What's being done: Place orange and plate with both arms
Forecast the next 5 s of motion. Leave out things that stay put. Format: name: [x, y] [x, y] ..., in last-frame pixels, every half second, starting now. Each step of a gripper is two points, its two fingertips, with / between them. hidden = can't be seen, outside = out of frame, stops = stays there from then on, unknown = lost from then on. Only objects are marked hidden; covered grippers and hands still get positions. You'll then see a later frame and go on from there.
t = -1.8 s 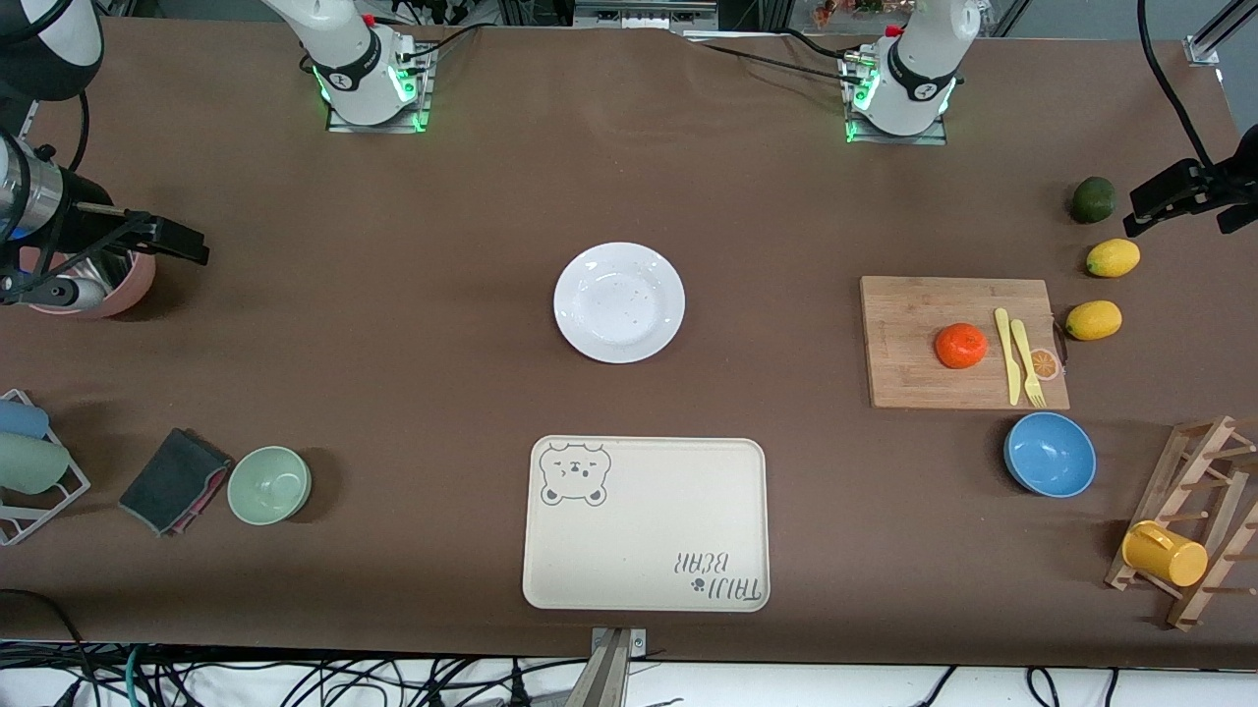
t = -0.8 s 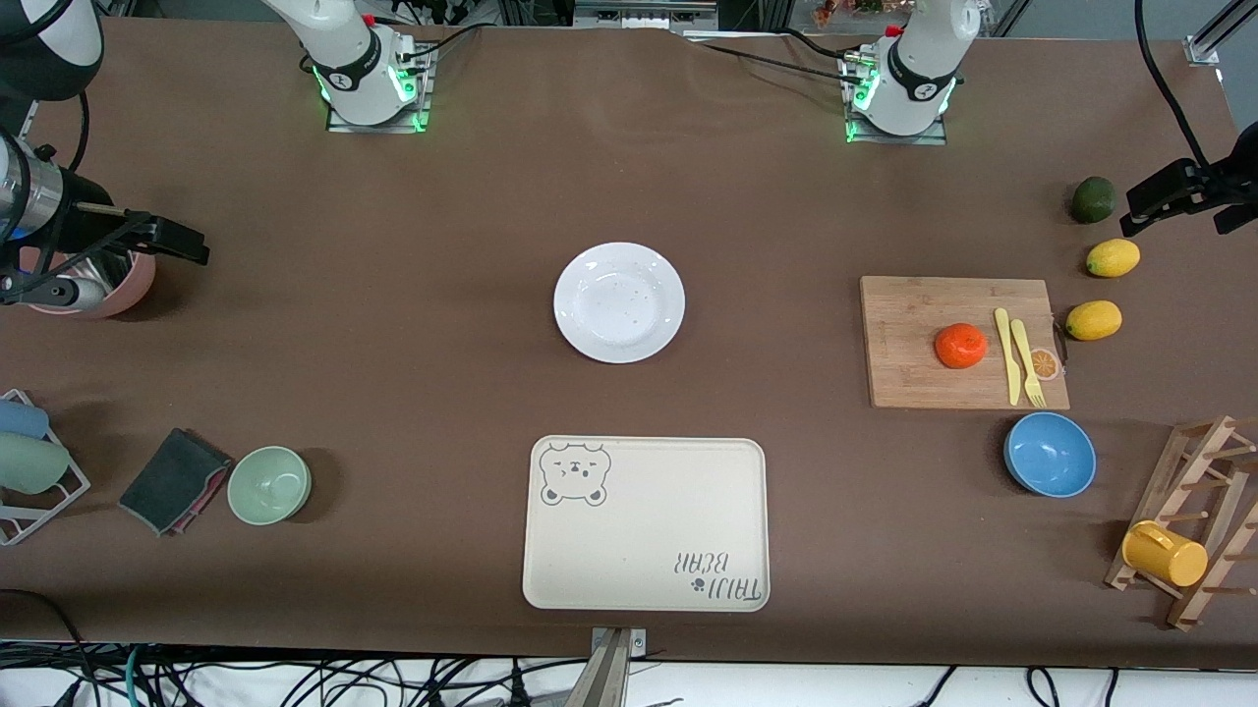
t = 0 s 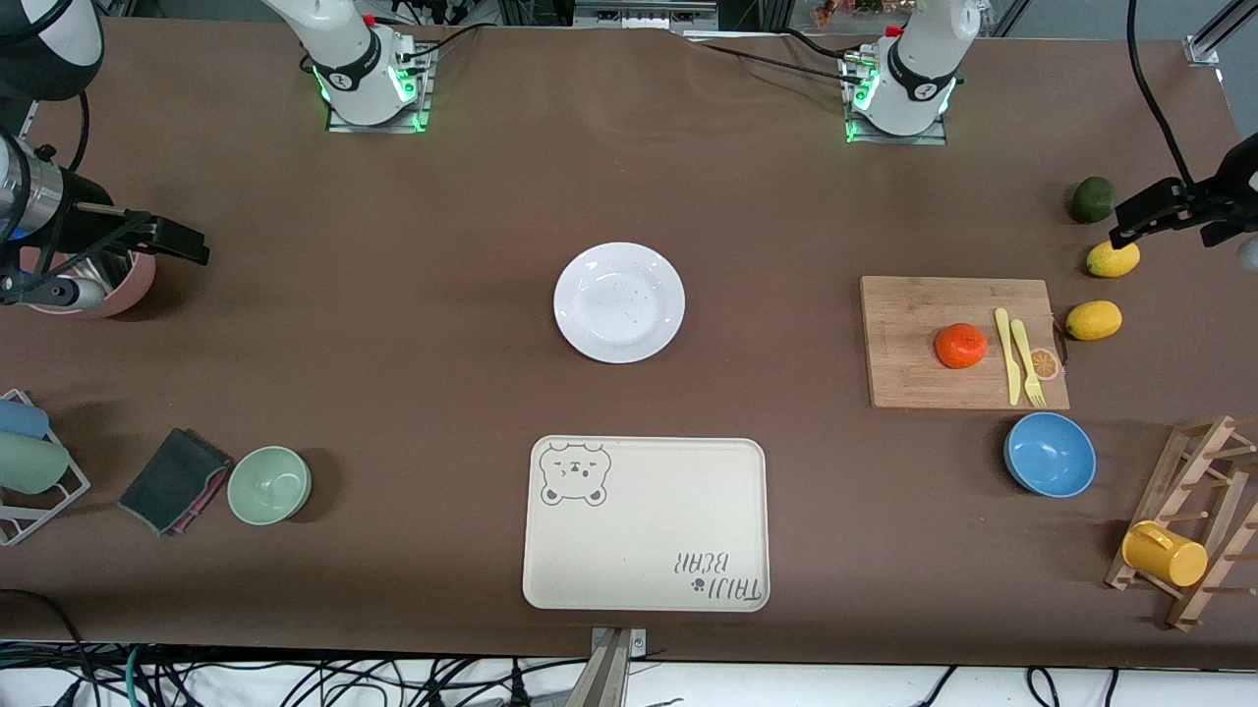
orange: [959, 346] [959, 346] [959, 346] [959, 346] [959, 346] [959, 346] [959, 346] [959, 346] [959, 346] [908, 339] [760, 303]
robot's left gripper: [1115, 240]/[1201, 238] [1076, 296]/[1152, 295] [1029, 322]/[1096, 321] [1005, 327]/[1066, 326] [971, 347]/[1027, 346] [953, 344]/[1006, 343] [944, 355]/[995, 354] [940, 351]/[988, 350] [941, 349]/[981, 348] [916, 352]/[960, 356] [743, 300]/[786, 309]

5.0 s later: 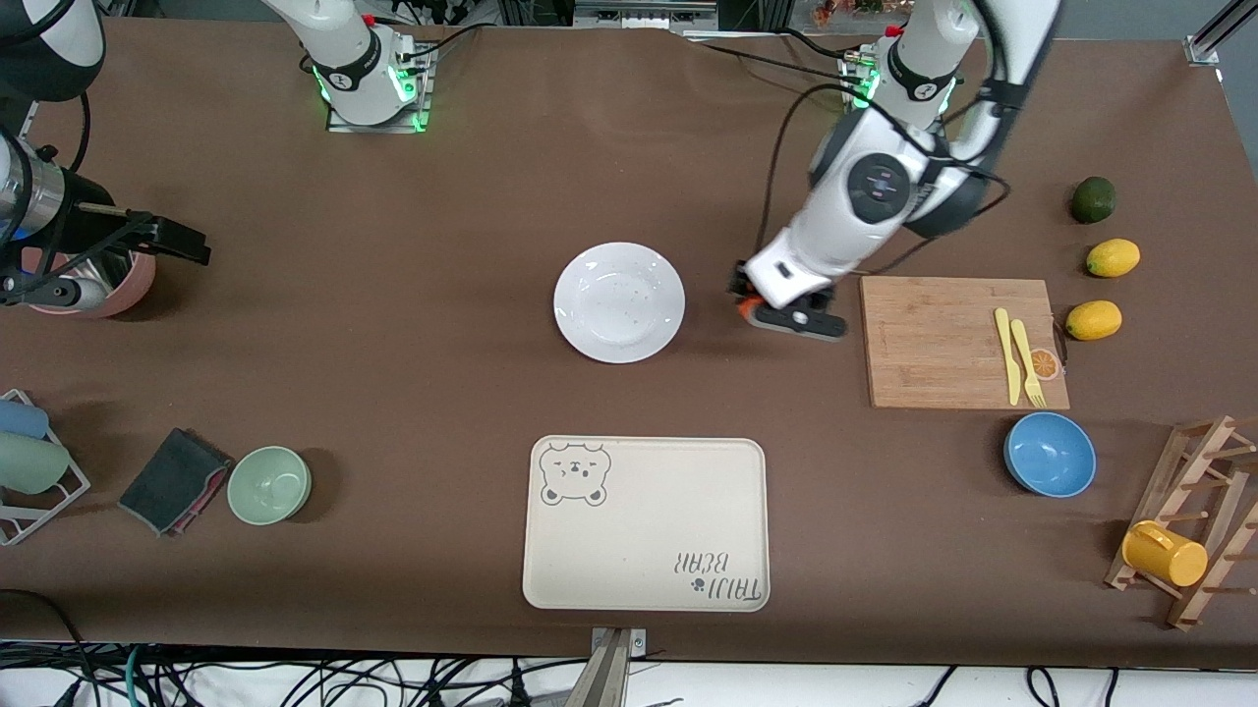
orange: [757, 302] hidden hidden hidden hidden [617, 297] stops
robot's left gripper: [740, 299]/[783, 308] [613, 259]/[654, 263] [591, 256]/[629, 259] [591, 280]/[630, 282] [591, 293]/[631, 294] [596, 304]/[644, 304] [654, 353]/[708, 345] [874, 324]/[929, 303] [1047, 259]/[1118, 243] [1100, 242]/[1174, 223] [1157, 249]/[1234, 225]
robot's right gripper: [131, 248]/[203, 256] [131, 248]/[203, 257] [132, 246]/[204, 254] [133, 245]/[205, 253] [133, 245]/[205, 253] [133, 244]/[205, 253] [150, 250]/[221, 256] [273, 291]/[331, 288] [395, 313]/[444, 310] [463, 302]/[506, 300] [491, 303]/[533, 300]

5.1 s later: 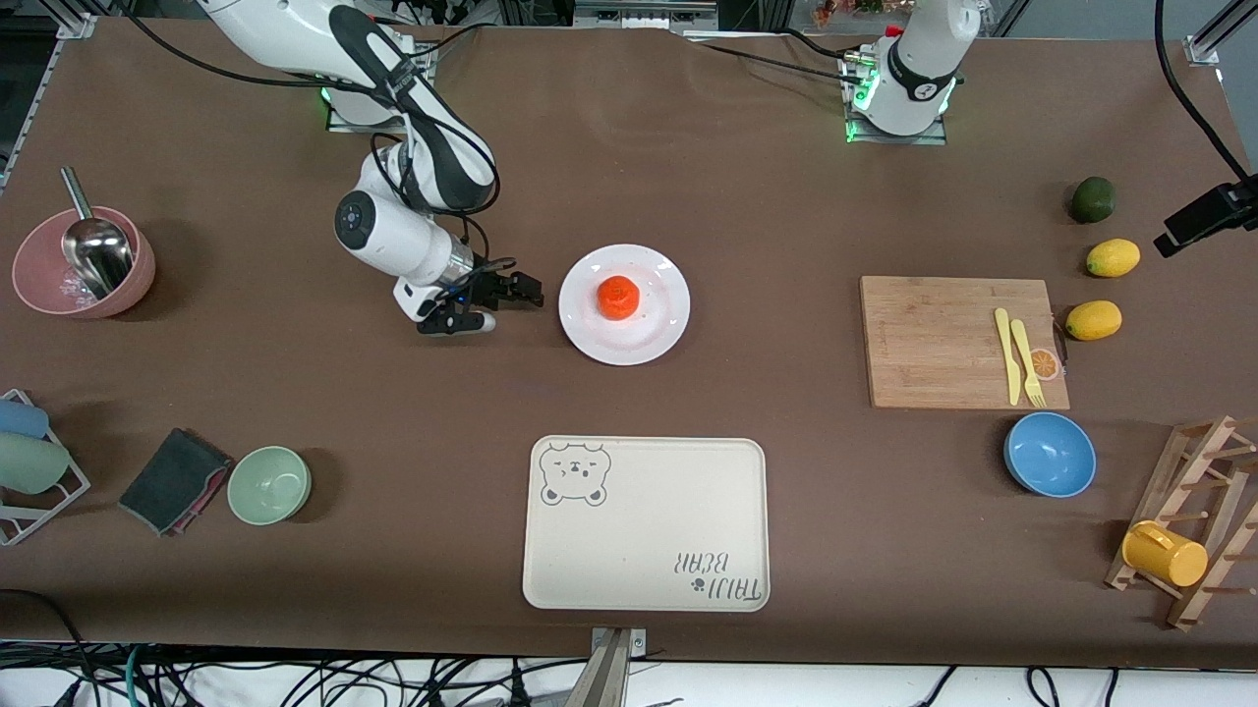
orange: [617, 297] [617, 297] [617, 297] [617, 297] [617, 297] [618, 297] [621, 297] [627, 300] [627, 313] [625, 357] [623, 401]
white plate: [623, 304] [623, 304] [623, 304] [623, 304] [623, 304] [624, 304] [628, 304] [633, 306] [632, 319] [629, 363] [625, 407]
robot's left gripper: [1162, 248]/[1239, 224] [1155, 242]/[1232, 217] [1140, 227]/[1218, 203] stops
robot's right gripper: [496, 305]/[537, 301] [497, 311]/[538, 300] [517, 318]/[551, 308] [531, 318]/[564, 307] [539, 321]/[572, 311] [554, 316]/[582, 306] [568, 313]/[577, 309] [572, 312]/[574, 311] [574, 318]/[575, 317] [574, 331]/[575, 330] [567, 380]/[568, 380]

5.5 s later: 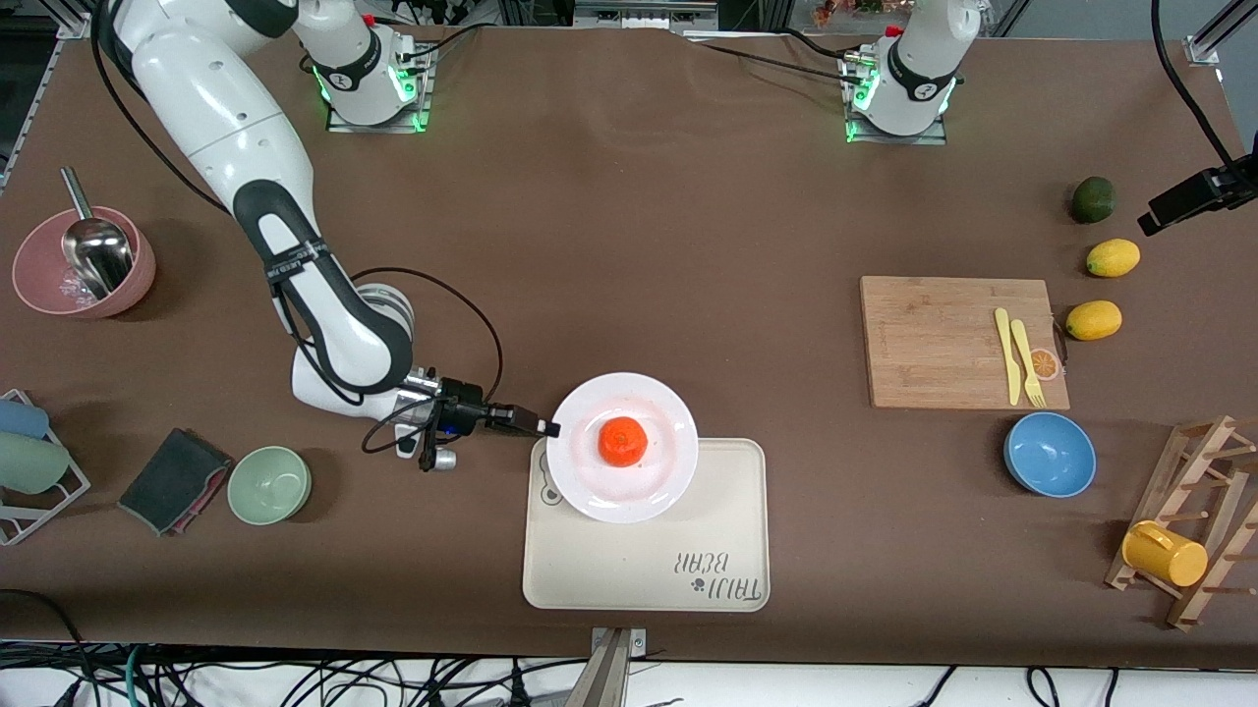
orange: [621, 442] [610, 484] [606, 504] stops
white plate: [621, 448] [610, 490] [606, 510] stops
robot's right gripper: [557, 428]/[558, 428] [549, 466]/[549, 466] [546, 485]/[547, 485] [553, 481]/[554, 481] [547, 483]/[555, 484] [531, 489]/[547, 489] [528, 487]/[550, 478] [474, 447]/[506, 427] [396, 391]/[443, 371] [311, 339]/[371, 320] [231, 269]/[300, 263]

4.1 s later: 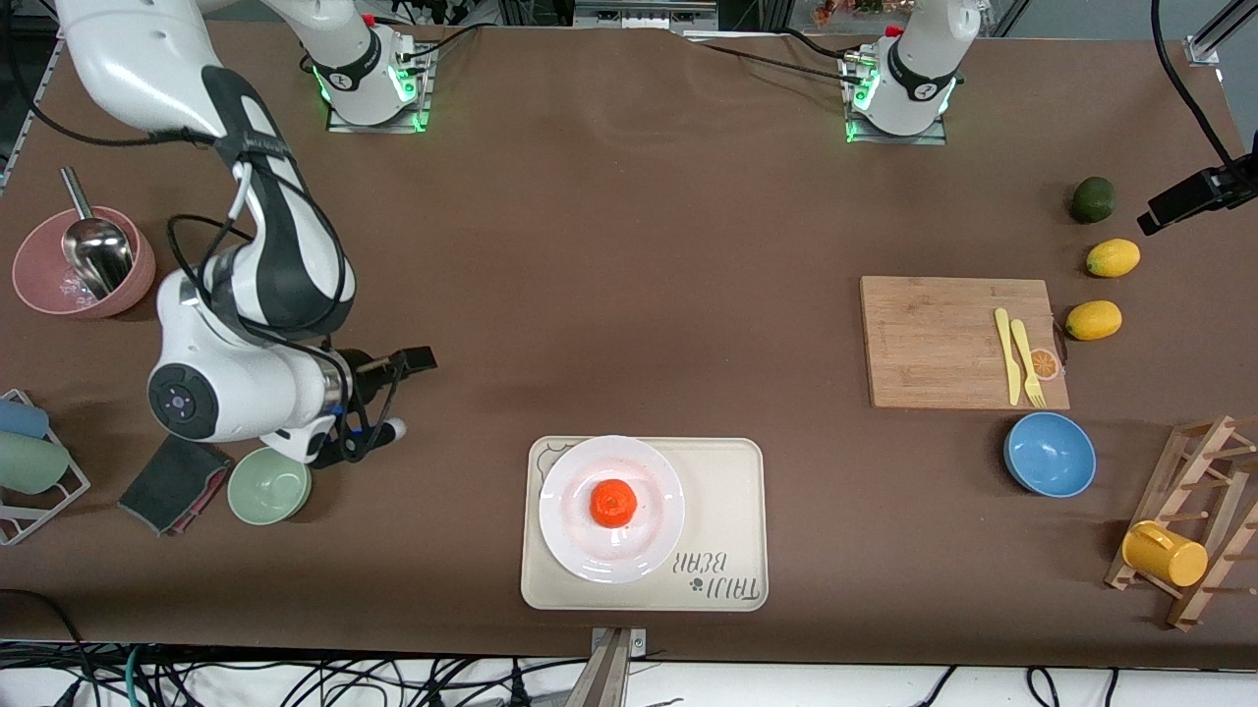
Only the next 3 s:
robot's left gripper: [1145, 225]/[1222, 201] [1141, 224]/[1216, 201] [1137, 225]/[1212, 202] [1129, 266]/[1203, 246] [1060, 264]/[1139, 253] [1090, 267]/[1168, 252] [1102, 256]/[1179, 238]
robot's right gripper: [380, 380]/[429, 361] [295, 323]/[357, 306] [213, 262]/[284, 258] [136, 243]/[211, 245] [116, 241]/[191, 247] stops

